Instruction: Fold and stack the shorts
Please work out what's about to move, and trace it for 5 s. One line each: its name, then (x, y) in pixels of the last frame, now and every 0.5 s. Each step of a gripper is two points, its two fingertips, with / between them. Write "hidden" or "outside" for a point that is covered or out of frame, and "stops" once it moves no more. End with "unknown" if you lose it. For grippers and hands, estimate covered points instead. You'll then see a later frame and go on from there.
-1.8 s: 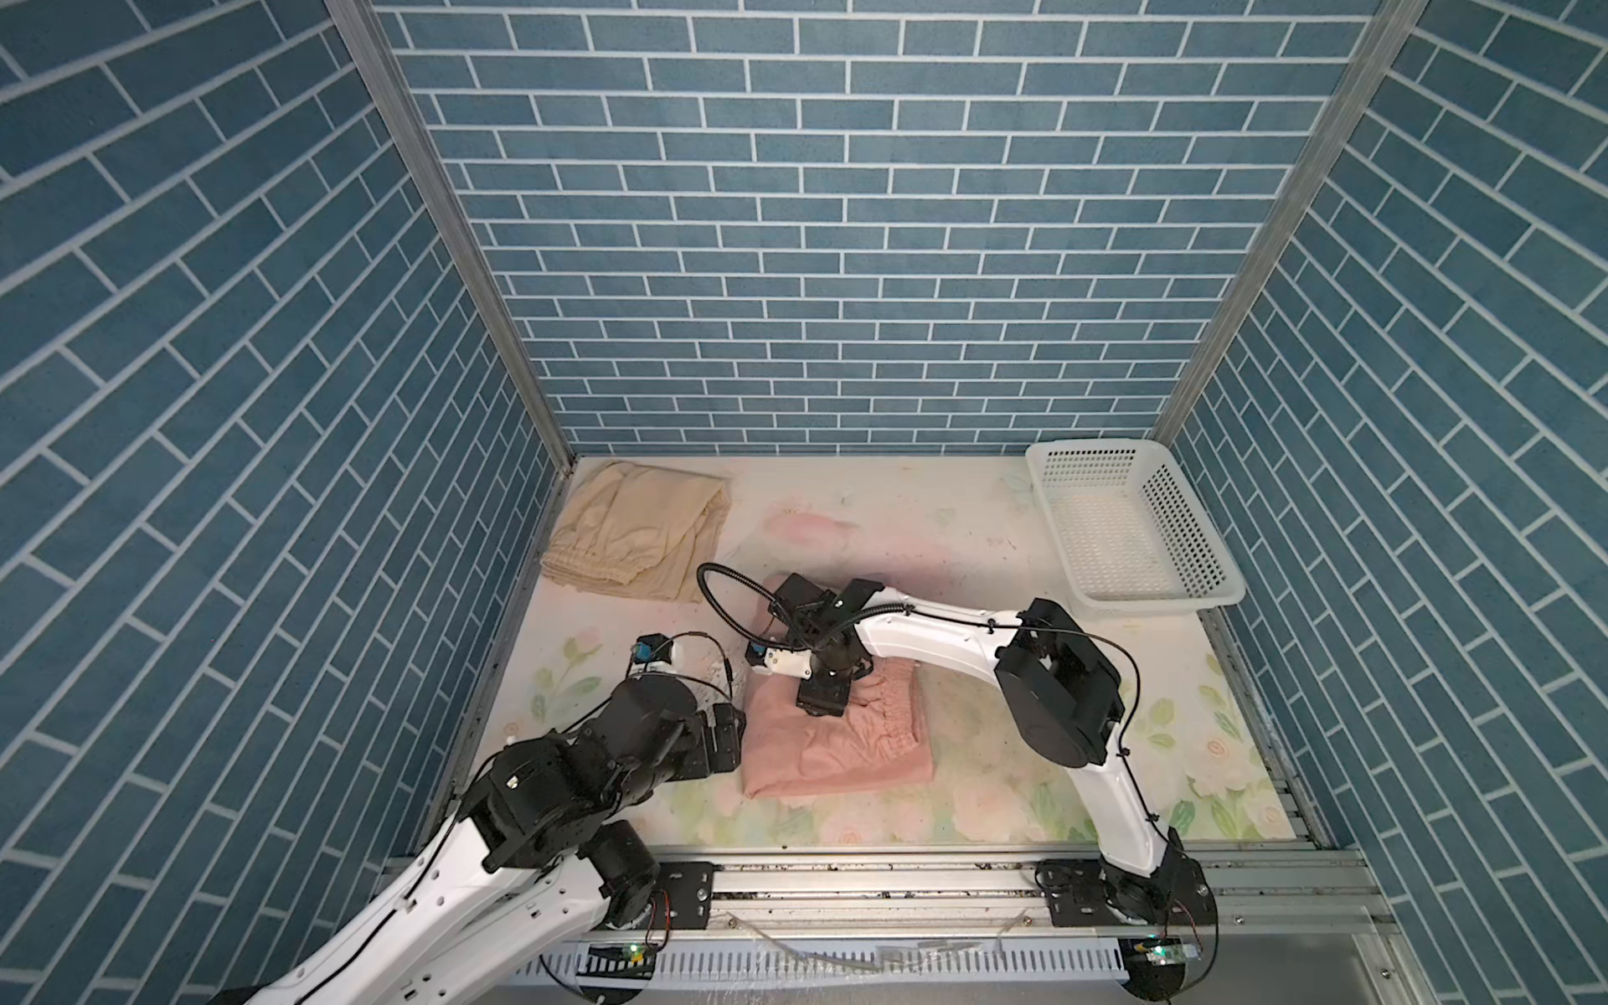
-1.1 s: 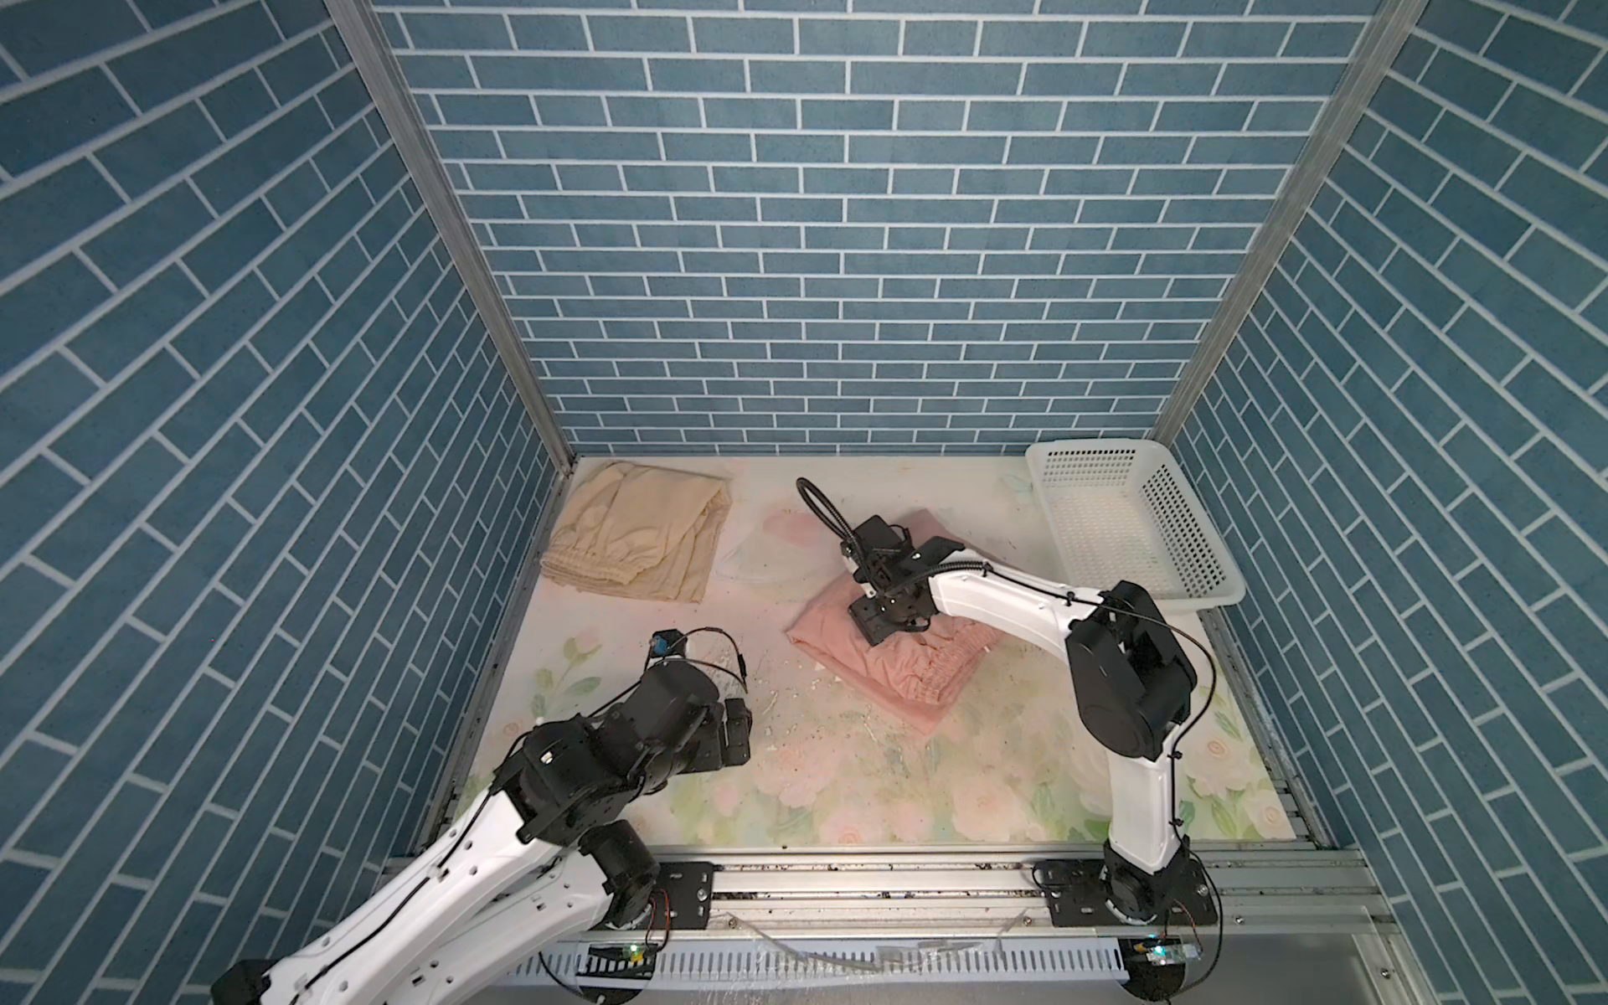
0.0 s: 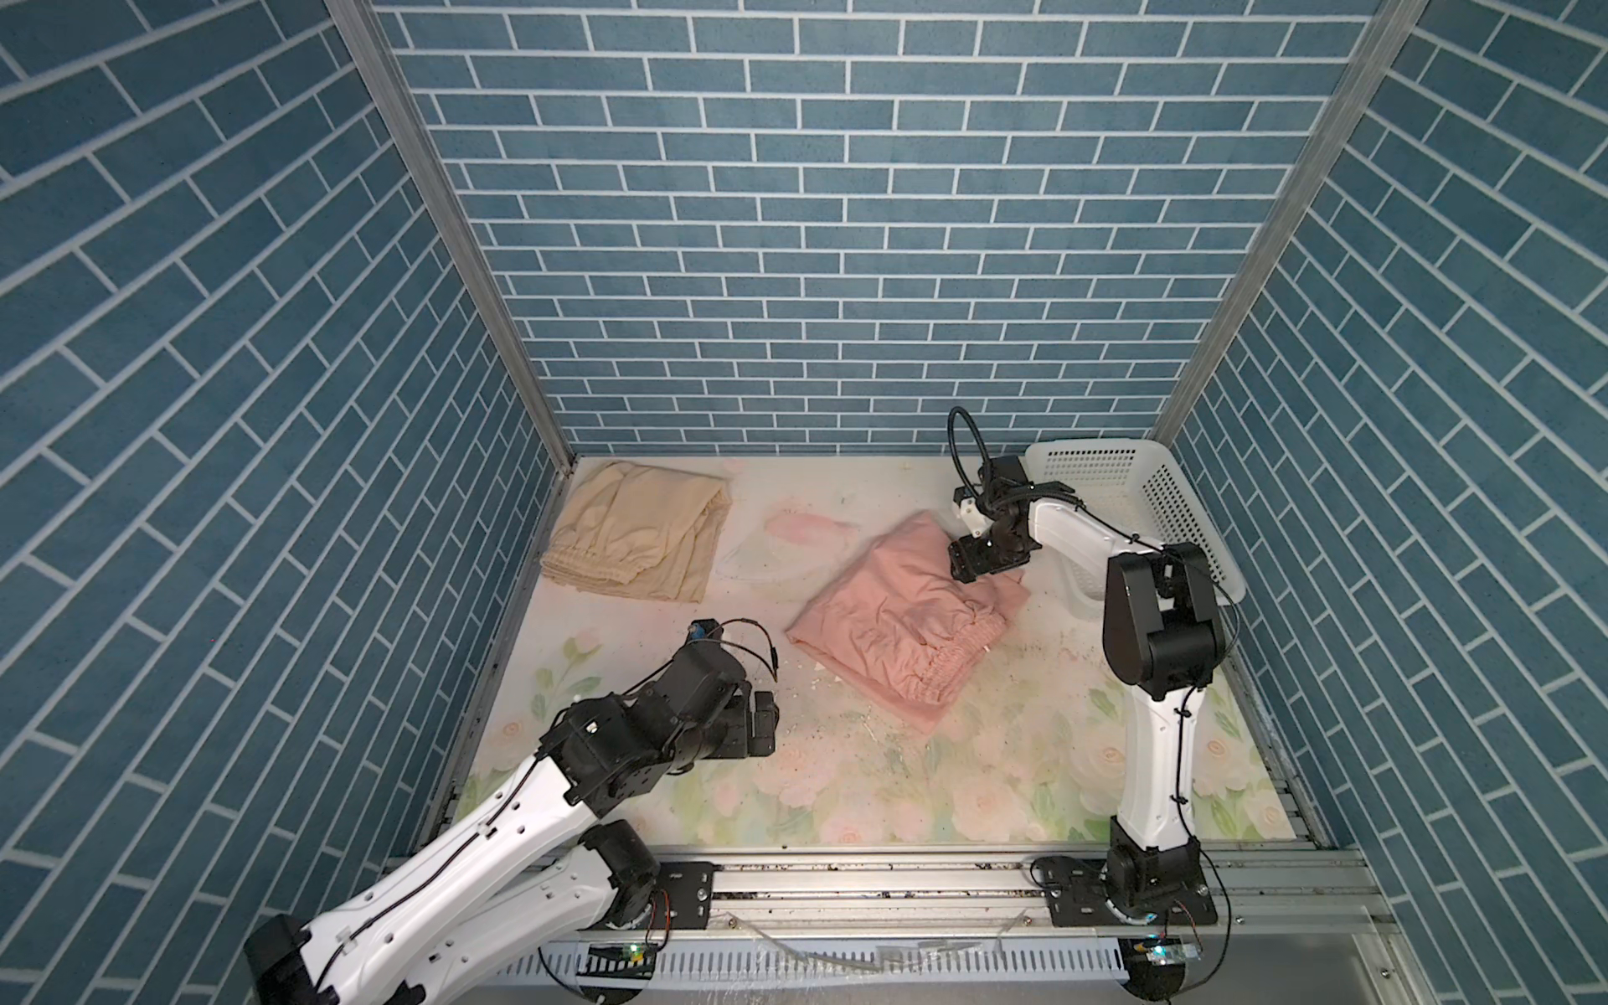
beige shorts: (638, 530) (638, 530) (638, 530) (638, 530) (638, 530) (641, 533) (669, 591) (685, 635) stops
robot's left gripper: (707, 716)/(777, 715) (706, 702)/(776, 700) (653, 597)/(727, 593) (603, 514)/(669, 514) (612, 511)/(667, 514) (632, 545)/(684, 540) (663, 607)/(713, 586) (678, 635)/(730, 611) (756, 636)/(808, 616) (794, 667)/(845, 648) (818, 659)/(867, 641)
robot's right gripper: (952, 577)/(987, 565) (971, 633)/(1009, 632) (1004, 594)/(1048, 594) (971, 617)/(1007, 611) (961, 618)/(995, 609) (950, 614)/(983, 607) (964, 604)/(1003, 603) (976, 590)/(1015, 586) (975, 597)/(1013, 593) (976, 598)/(1014, 595) (970, 603)/(1002, 602)

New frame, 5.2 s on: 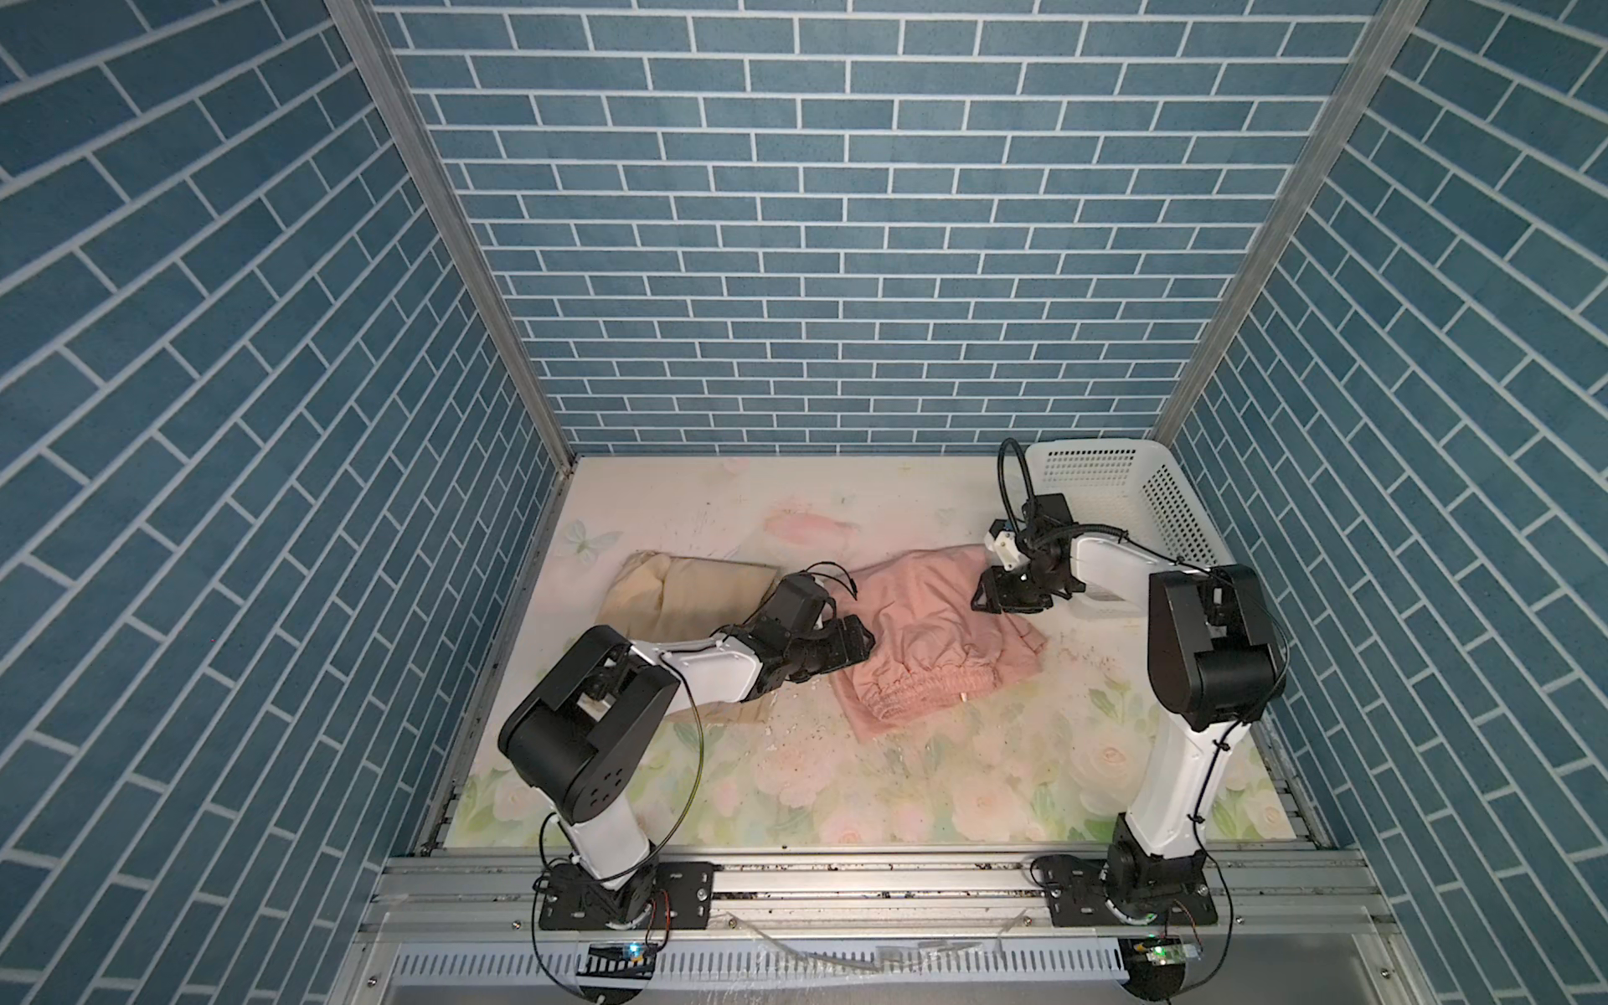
pink shorts: (927, 638) (933, 644) (901, 664) (790, 637) (664, 598) (652, 611) (669, 638) (677, 647) (679, 645) (681, 643) (674, 571)
beige shorts: (683, 638) (683, 638) (683, 638) (683, 638) (683, 638) (683, 638) (683, 638) (683, 638) (683, 638) (683, 638) (674, 568)
robot's left gripper: (831, 656)/(873, 641) (863, 647)/(869, 646) (848, 640)/(850, 640) (726, 600)/(728, 600) (608, 584)/(610, 584) (596, 588)/(598, 587) (562, 659)/(627, 633) (547, 629)/(618, 598) (663, 727)/(700, 705) (688, 739)/(713, 720) (669, 658)/(690, 643)
robot's right gripper: (972, 607)/(994, 608) (979, 617)/(980, 618) (959, 650)/(960, 650) (853, 630)/(854, 630) (698, 560)/(699, 560) (686, 624)/(687, 624) (750, 626)/(751, 626) (763, 616)/(789, 613) (817, 596)/(846, 591) (854, 621)/(884, 616) (852, 611)/(882, 607)

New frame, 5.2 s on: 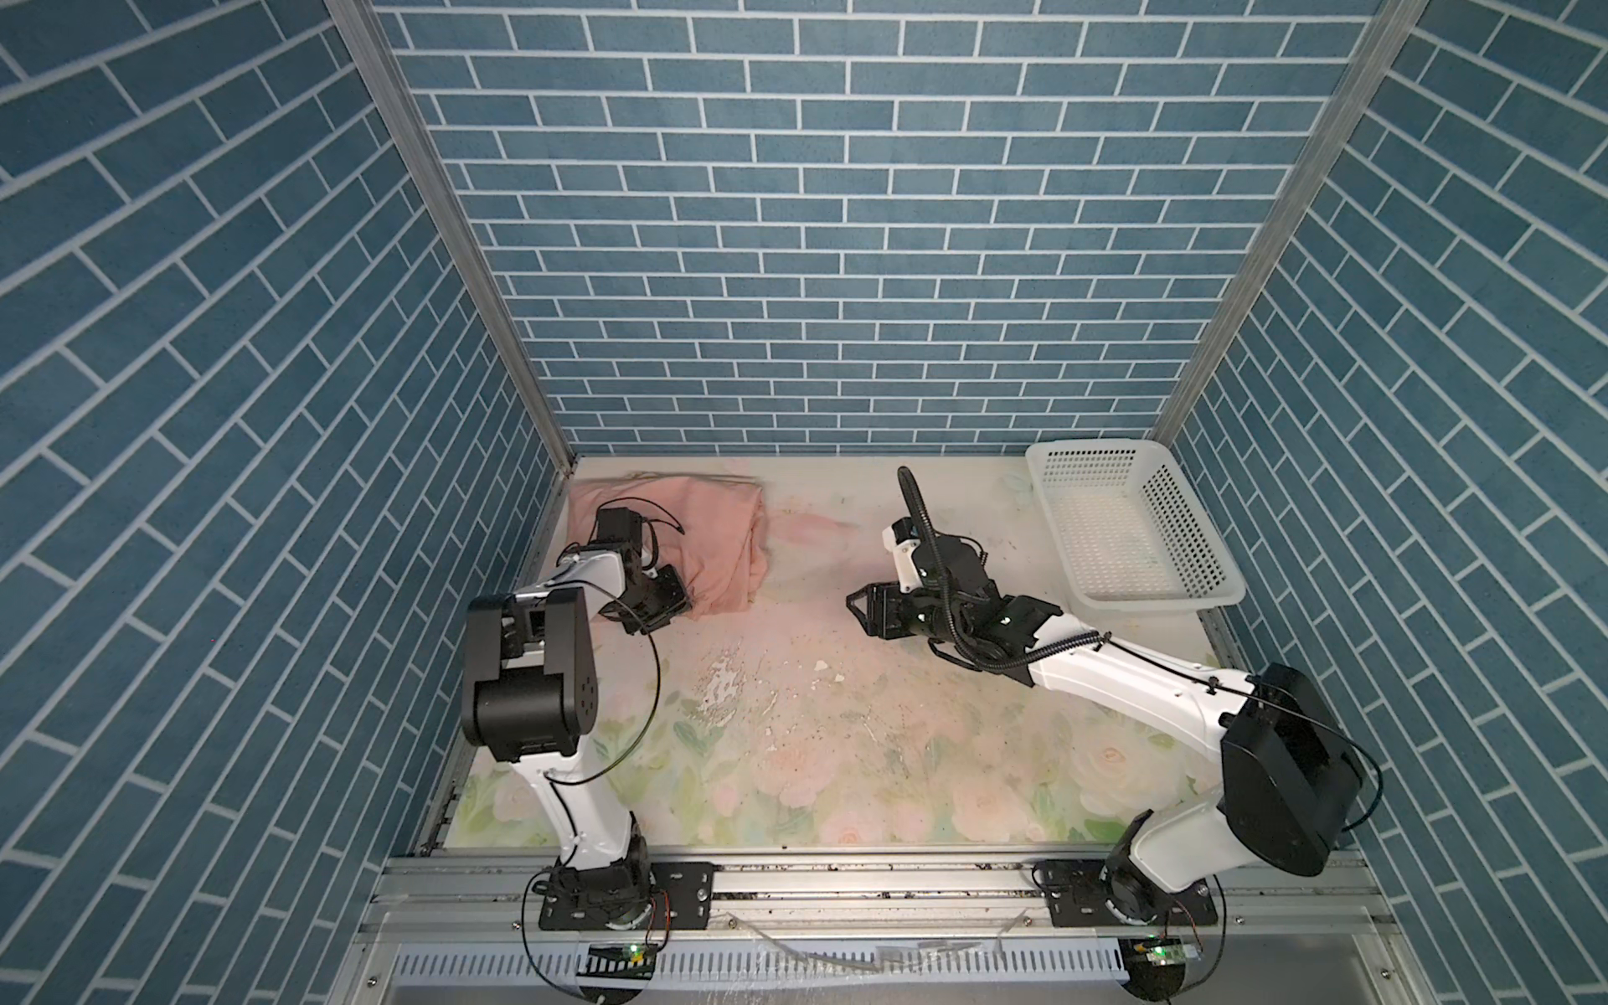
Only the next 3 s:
robot's left gripper: (668, 617)/(688, 605) (633, 589)/(658, 574) (578, 638)/(640, 610) (571, 643)/(636, 625) (582, 615)/(646, 602) (627, 599)/(687, 597) (634, 587)/(694, 589)
robot's right gripper: (850, 599)/(880, 596) (896, 585)/(929, 585) (1075, 618)/(1125, 630) (1077, 635)/(1124, 642) (1065, 594)/(1111, 597) stops

